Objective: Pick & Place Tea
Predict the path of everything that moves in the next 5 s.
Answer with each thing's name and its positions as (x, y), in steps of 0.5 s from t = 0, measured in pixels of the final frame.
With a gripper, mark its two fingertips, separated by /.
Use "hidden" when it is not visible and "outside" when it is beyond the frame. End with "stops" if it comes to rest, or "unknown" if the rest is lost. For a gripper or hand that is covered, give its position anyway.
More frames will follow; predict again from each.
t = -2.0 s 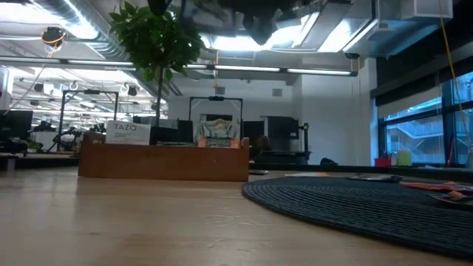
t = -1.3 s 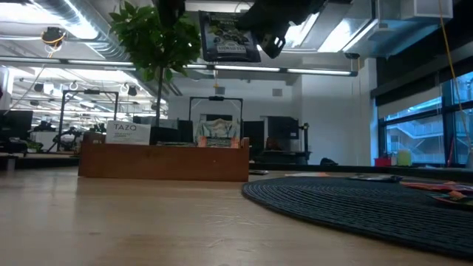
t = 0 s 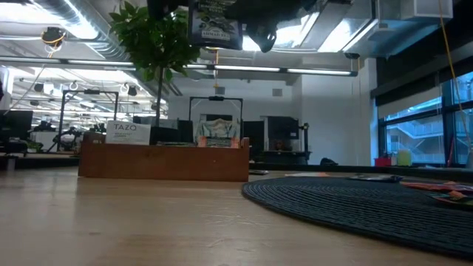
dark purple tea packet: (215, 22) (209, 17) (208, 17) (213, 26) (216, 29) (222, 32) (218, 26) (216, 17) (215, 18) (192, 68) (173, 112)
robot's left gripper: (208, 14)/outside (208, 14)/outside (208, 14)/outside (208, 14)/outside (208, 14)/outside (212, 16)/outside (211, 9)/outside (209, 19)/(210, 4) (209, 22)/(209, 21) (184, 40)/(184, 39) (166, 112)/(166, 112)
robot's right gripper: (228, 16)/(228, 16) (217, 4)/(217, 5) (219, 9)/(219, 10) (225, 19)/(225, 19) (228, 23)/(228, 24) (233, 23)/(233, 24) (225, 9)/(225, 9) (226, 9)/(226, 10) (226, 7)/(225, 9) (239, 29)/(240, 41) (229, 23)/(231, 35)

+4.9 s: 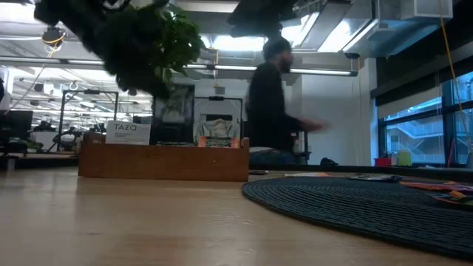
dark purple tea packet: (174, 108) (172, 128) (172, 142) (171, 143) stops
robot's left gripper: (170, 103)/(170, 103) (164, 131)/(164, 131) (162, 148)/(162, 148) (164, 148)/(164, 147) (172, 113)/(173, 108) (152, 31)/(151, 13) (144, 15)/outside (144, 15)/outside (145, 14)/outside (145, 15)/outside (210, 12)/outside
robot's right gripper: (230, 24)/(232, 36) (225, 22)/(228, 34) (227, 25)/(229, 36) (227, 25)/(229, 36) (229, 27)/(231, 38) (290, 57)/(290, 68) (328, 79)/(330, 90) (353, 102)/(355, 111) (371, 109)/(378, 118) (377, 103)/(392, 119) (424, 94)/(441, 110)

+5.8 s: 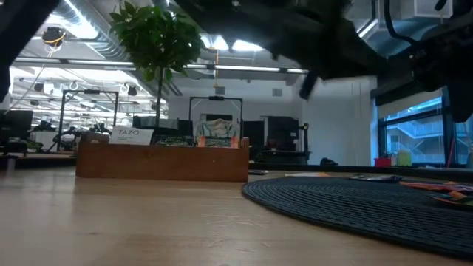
orange peach tea packet: (438, 186) (438, 186) (438, 186) (439, 186) (438, 187) (441, 183) (446, 177) (444, 172) (422, 135) (348, 73) (256, 71)
robot's left gripper: (388, 74)/(388, 74) (420, 149)/(420, 149) (414, 175)/(414, 175) (412, 193)/(413, 193) (428, 150)/(428, 150) (417, 189)/(417, 189) (412, 192)/(412, 192) (412, 193)/(412, 193) (397, 140)/(398, 140) (316, 14)/(316, 14) outside
robot's right gripper: (462, 124)/outside (464, 124)/outside (452, 136)/outside (450, 157)/outside (448, 156)/outside (447, 156)/outside (455, 166)/outside (428, 162)/(455, 173) (438, 155)/(440, 156) (342, 59)/(342, 59) (250, 61)/(250, 61)

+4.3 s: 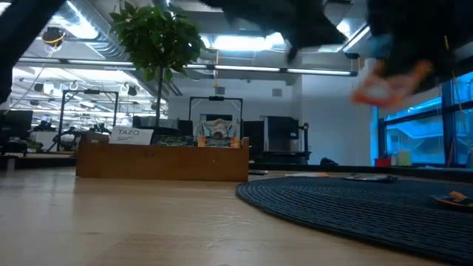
orange peach tea packet: (391, 84) (285, 57) (227, 94) (228, 139) (227, 143) stops
robot's left gripper: (350, 52)/(351, 51) outside outside outside outside outside outside outside (422, 3)/(423, 1) (421, 88)/(453, 60) (408, 117)/(446, 90)
robot's right gripper: (388, 84)/(388, 84) (286, 51)/(286, 51) (228, 96)/(228, 96) (227, 135)/(226, 135) (223, 132)/(223, 133) (234, 75)/(235, 83) (318, 53)/(318, 70) (453, 50)/(440, 77) outside outside outside

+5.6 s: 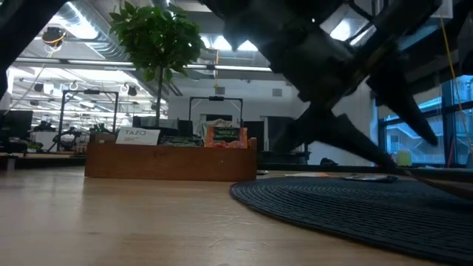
orange peach tea packet: (449, 188) (438, 152) (427, 116) (401, 92) (312, 118) (239, 141) (231, 153) (224, 148) (220, 146) stops
wooden tea box: (171, 160) (171, 160) (170, 160) (171, 160) (178, 160) (181, 160) (176, 160) (168, 160) stops
dark round woven placemat: (376, 207) (376, 207) (376, 207) (377, 207) (380, 206) (383, 206) stops
black tea packet: (370, 178) (369, 178) (368, 178) (368, 178) (373, 178) (378, 178) (383, 179) stops
robot's left gripper: (397, 177)/(434, 155) (433, 206)/(465, 188) (445, 184)/(446, 183) (354, 73)/(354, 72) (241, 85)/(241, 85) (237, 135)/(237, 135) (227, 150)/(227, 150) (219, 150)/(221, 151) (232, 92)/(237, 88) (282, 26)/(288, 9) (408, 15)/outside
robot's right gripper: outside outside outside outside outside outside outside/(462, 112) outside/(468, 120) outside outside outside

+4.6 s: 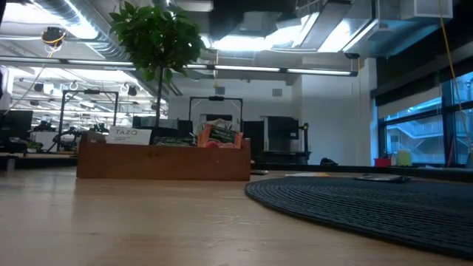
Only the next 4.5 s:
dark round woven placemat: (386, 206) (386, 206) (386, 206) (387, 206) (390, 205) (398, 204) (394, 204) stops
black tea packet: (383, 179) (383, 179) (383, 179) (384, 179) (390, 179) (416, 180) (409, 180) (404, 180) stops
robot's left gripper: (293, 23)/(300, 3) (440, 10)/outside outside outside outside outside outside outside outside outside

